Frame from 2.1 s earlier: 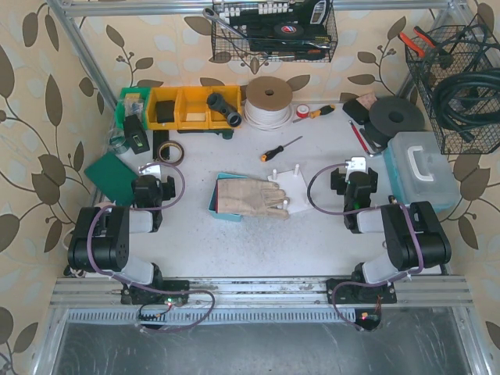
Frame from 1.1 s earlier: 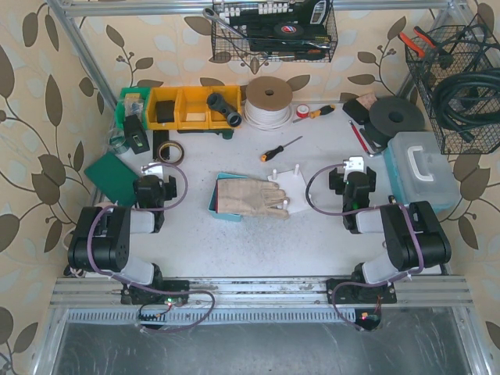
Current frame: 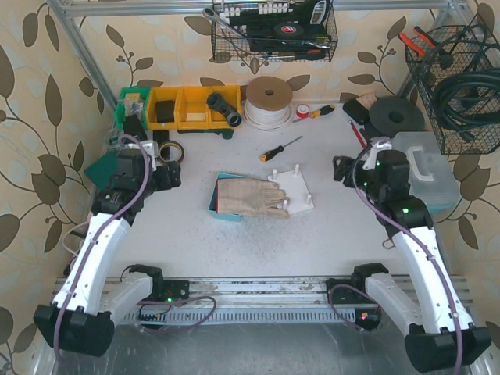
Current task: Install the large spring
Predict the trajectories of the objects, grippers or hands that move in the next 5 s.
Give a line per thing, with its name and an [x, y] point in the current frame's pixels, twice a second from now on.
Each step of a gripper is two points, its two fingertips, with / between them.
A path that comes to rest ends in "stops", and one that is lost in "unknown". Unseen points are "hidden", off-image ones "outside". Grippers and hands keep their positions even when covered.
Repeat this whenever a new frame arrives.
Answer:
beige work glove: [251, 197] [251, 197] [251, 197] [251, 197] [252, 195] [255, 191] [258, 152] [245, 132] [229, 151] [219, 164] [217, 167]
robot's left gripper: [152, 172]/[180, 167] [187, 201]/[204, 193] [206, 205]/[224, 195] [213, 203]/[229, 194] [219, 203]/[231, 197] [231, 188]/[232, 187] [251, 141]/[252, 141] [232, 115]/[233, 115] [196, 153]/[197, 152] [180, 166]/[197, 158] [185, 171]/[204, 166]
robot's right gripper: [335, 159]/[362, 164] [284, 210]/[308, 210] [284, 203]/[309, 203] [284, 202]/[309, 202] [285, 202]/[309, 202] [286, 201]/[310, 202] [287, 201]/[311, 202] [287, 200]/[311, 202] [286, 201]/[311, 203] [284, 203]/[310, 203] [282, 204]/[308, 204]

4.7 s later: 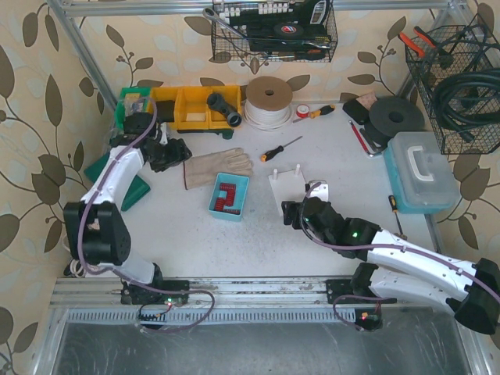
large red spring: [230, 198] [230, 198] [230, 198] [230, 198] [230, 198] [230, 198] [231, 196] [231, 189] [229, 185] [237, 190] [245, 196]
robot's left gripper: [172, 163]/[191, 154] [215, 188]/[233, 189] [219, 198]/[236, 200] [226, 193]/[238, 194] [228, 195]/[237, 196] [227, 196]/[237, 197] [228, 197]/[236, 197] [226, 183]/[234, 181] [214, 185]/[218, 178] [237, 185]/[239, 178] [241, 191]/[243, 185]
robot's right gripper: [283, 204]/[309, 204] [282, 204]/[308, 204] [282, 203]/[308, 204] [283, 203]/[309, 203] [283, 203]/[309, 204] [283, 203]/[308, 204] [282, 203]/[308, 204] [283, 199]/[310, 199] [257, 199]/[278, 192] [238, 214]/[256, 200] [246, 208]/[265, 195]

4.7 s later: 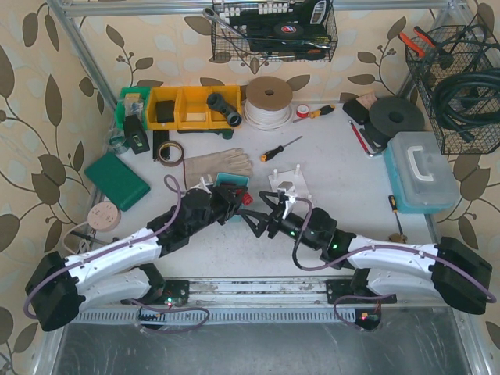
large red spring: [245, 197] [246, 195] [251, 196] [255, 198] [257, 199] [259, 199] [265, 196] [282, 184] [294, 173] hidden hidden
robot's left gripper: [242, 193]/[244, 187] [243, 192]/[246, 185] [250, 197]/[253, 190] [254, 196]/[256, 190] [254, 197]/[257, 191] [255, 197]/[258, 191] [248, 199]/[256, 185] [221, 197]/[243, 190] [209, 203]/[232, 207] [203, 199]/[231, 204] [203, 187]/[233, 191]
robot's right gripper: [242, 211]/[259, 195] [247, 208]/[266, 196] [248, 205]/[267, 194] [251, 204]/[267, 195] [252, 203]/[267, 195] [256, 203]/[261, 199] [260, 204]/[266, 201] [277, 186]/[284, 184] [293, 177]/[301, 175] [289, 152]/[297, 150] [284, 149]/[291, 147]

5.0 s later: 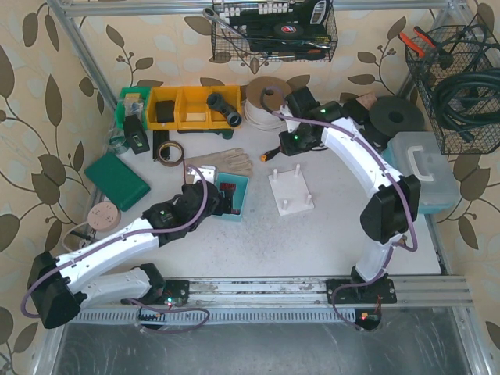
large red spring: hidden hidden hidden hidden hidden [299, 163] [297, 165] [293, 173] stops
robot's left gripper: [203, 187]/[233, 191] [206, 186]/[235, 189] [208, 186]/[236, 189] [209, 186]/[237, 189] [209, 186]/[237, 189] [209, 186]/[237, 189] [209, 186]/[237, 189] [209, 186]/[237, 189] [209, 186]/[236, 189] [210, 181]/[237, 183] [225, 193]/[248, 196]
robot's right gripper: [284, 150]/[292, 148] [285, 154]/[292, 152] [294, 158]/[301, 155] [301, 159]/[308, 157] [299, 163]/[306, 161] [298, 166]/[304, 164] [295, 167]/[302, 165] [291, 173]/[298, 171] [286, 174]/[300, 169] [299, 145]/[316, 144] [293, 142]/[308, 143]

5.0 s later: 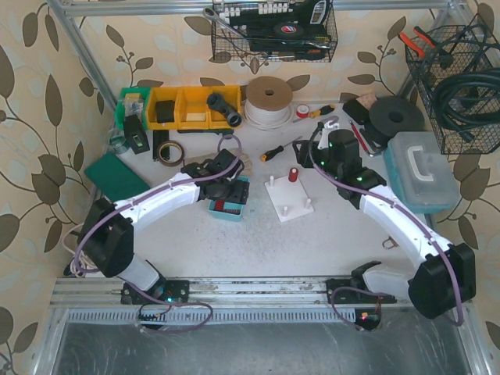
robot's left gripper: [225, 193]/[247, 196] [222, 193]/[243, 195] [224, 191]/[238, 194] [223, 192]/[241, 195] [224, 187]/[244, 190] [226, 185]/[240, 188] [234, 186]/[246, 187] [230, 186]/[244, 187] [229, 182]/[250, 185] [230, 181]/[252, 185] [235, 181]/[254, 183]
robot's right gripper: [294, 143]/[309, 144] [285, 142]/[298, 142] [281, 142]/[293, 141] stops

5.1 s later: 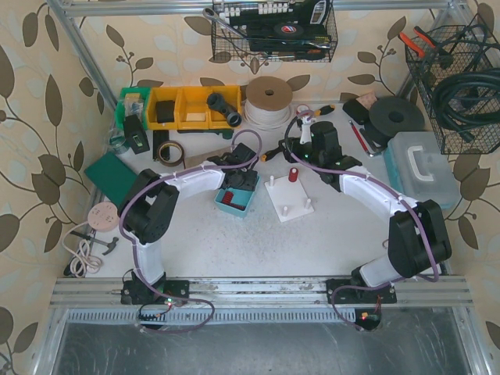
large red spring: hidden hidden hidden hidden hidden hidden hidden hidden [242, 163] [242, 167] [248, 179]
robot's left gripper: [235, 181]/[254, 184] [235, 181]/[254, 184] [236, 182]/[254, 185] [237, 185]/[251, 187] [235, 187]/[249, 189] [232, 185]/[247, 186] [233, 177]/[247, 173] [236, 175]/[247, 168] [240, 168]/[246, 157] [240, 172]/[245, 161] [247, 185]/[253, 174]
robot's right gripper: [280, 143]/[291, 142] [280, 143]/[291, 142] [280, 142]/[291, 142] [280, 142]/[291, 142] [280, 141]/[291, 141] [280, 137]/[291, 136] [289, 138]/[300, 138] [290, 161]/[298, 159] [270, 201]/[277, 190] [255, 196]/[263, 184] [265, 189]/[275, 178]

